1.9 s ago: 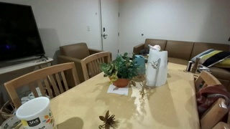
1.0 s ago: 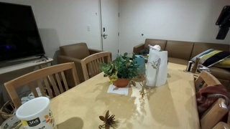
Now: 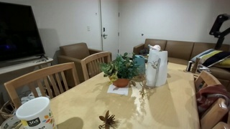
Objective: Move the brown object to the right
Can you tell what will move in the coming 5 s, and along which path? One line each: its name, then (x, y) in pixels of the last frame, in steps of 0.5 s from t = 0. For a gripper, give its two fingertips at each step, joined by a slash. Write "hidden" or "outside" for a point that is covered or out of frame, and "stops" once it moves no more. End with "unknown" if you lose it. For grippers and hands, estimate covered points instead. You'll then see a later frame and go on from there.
gripper: (217, 49)/outside (217, 49)/outside (215, 48)/outside (191, 38)/(227, 40) (186, 38)/(220, 40) (163, 50)/(192, 58) (129, 75)/(158, 88) (113, 81)/(142, 94) (116, 81)/(144, 92) (120, 77)/(144, 86) (111, 79)/(134, 88)

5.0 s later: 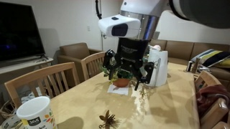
gripper: (111, 79)/(134, 88) (106, 76)/(127, 85) (106, 77)/(126, 86) (104, 83)/(123, 91) (98, 91)/(116, 98) (94, 94)/(112, 101) (94, 95)/(112, 101) (94, 103)/(112, 109) (92, 105)/(110, 111) (93, 104)/(105, 109) (95, 106)/(102, 108)

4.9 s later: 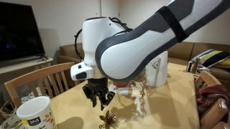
gripper: (95, 106)/(102, 108) (95, 106)/(102, 108) (94, 110)/(103, 113) (95, 110)/(103, 114) (95, 111)/(104, 114) (94, 111)/(104, 114) (95, 112)/(104, 115) (94, 113)/(103, 116) (96, 112)/(104, 115) (98, 111)/(108, 114) (101, 112)/(110, 114)

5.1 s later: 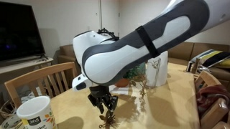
brown artificial flower: (108, 121) (108, 121) (108, 121) (108, 121) (108, 121) (108, 121) (110, 121) (107, 120) (100, 115) (92, 111) (97, 107)
pair of brown petals: (105, 116) (105, 116) (105, 116) (105, 116) (105, 116) (105, 116) (107, 116) (104, 115) (97, 110) (90, 105) (94, 102)
gripper: (103, 112)/(111, 114) (107, 112)/(115, 113) (107, 111)/(115, 113) (108, 110)/(116, 111) (107, 110)/(114, 111) (108, 110)/(113, 111) (109, 111)/(111, 111) (110, 111)/(111, 111) (109, 110)/(109, 110) (94, 99)/(95, 100) (95, 96)/(96, 96)

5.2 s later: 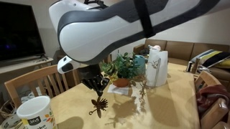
brown artificial flower: (99, 106) (106, 106) (103, 111) (104, 114) (106, 114) (107, 114) stops
pair of brown petals: (96, 101) (102, 102) (100, 106) (101, 109) (103, 109) (104, 110) (103, 107) (100, 101) (98, 99) (102, 98) (105, 100)
gripper: (100, 95)/(100, 95) (106, 95)/(107, 95) (102, 101)/(103, 101) (104, 102)/(104, 102) (106, 103)/(106, 103) (107, 104)/(108, 104) (105, 100)/(106, 101) (102, 94)/(103, 94) (100, 93)/(100, 93) (104, 93)/(105, 93) (108, 94)/(108, 94)

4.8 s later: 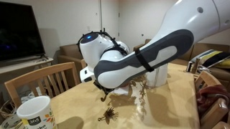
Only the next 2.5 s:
pair of brown petals: (104, 98) (108, 102) (107, 104) stops
gripper: (107, 93)/(107, 93) (110, 96)/(111, 97) (109, 97)/(116, 99) (104, 92)/(117, 96) (98, 88)/(111, 93) (98, 88)/(111, 94)

